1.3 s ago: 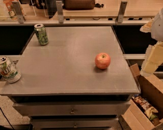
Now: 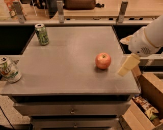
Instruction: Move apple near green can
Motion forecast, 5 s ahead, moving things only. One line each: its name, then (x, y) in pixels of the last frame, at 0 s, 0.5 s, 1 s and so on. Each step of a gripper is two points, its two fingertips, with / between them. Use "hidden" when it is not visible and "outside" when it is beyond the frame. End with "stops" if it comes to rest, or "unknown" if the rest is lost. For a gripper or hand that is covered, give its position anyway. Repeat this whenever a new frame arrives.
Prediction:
red apple: (103, 61) (103, 61) (103, 61) (103, 61) (102, 60) (99, 57) (96, 54) (90, 48) (80, 41) (71, 36) (63, 37)
robot gripper: (117, 75)/(121, 41) (110, 75)/(114, 43) (103, 75)/(107, 46) (101, 74)/(104, 49) (98, 69)/(100, 54) (94, 66)/(97, 51) (91, 63)/(94, 48) (86, 56)/(88, 42) (76, 49)/(79, 35) (67, 44)/(70, 31) (59, 43)/(62, 32)

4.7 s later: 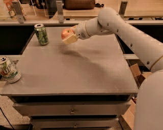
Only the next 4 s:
red apple: (68, 35) (61, 37) (56, 39) (53, 39) (51, 39) (52, 41) stops
robot gripper: (63, 42)/(67, 30) (56, 44)/(60, 32) (51, 45)/(55, 34) (48, 46)/(52, 35) (47, 46)/(50, 35) (46, 48)/(52, 34) (46, 50)/(54, 33) (49, 51)/(59, 30) (55, 49)/(65, 28)

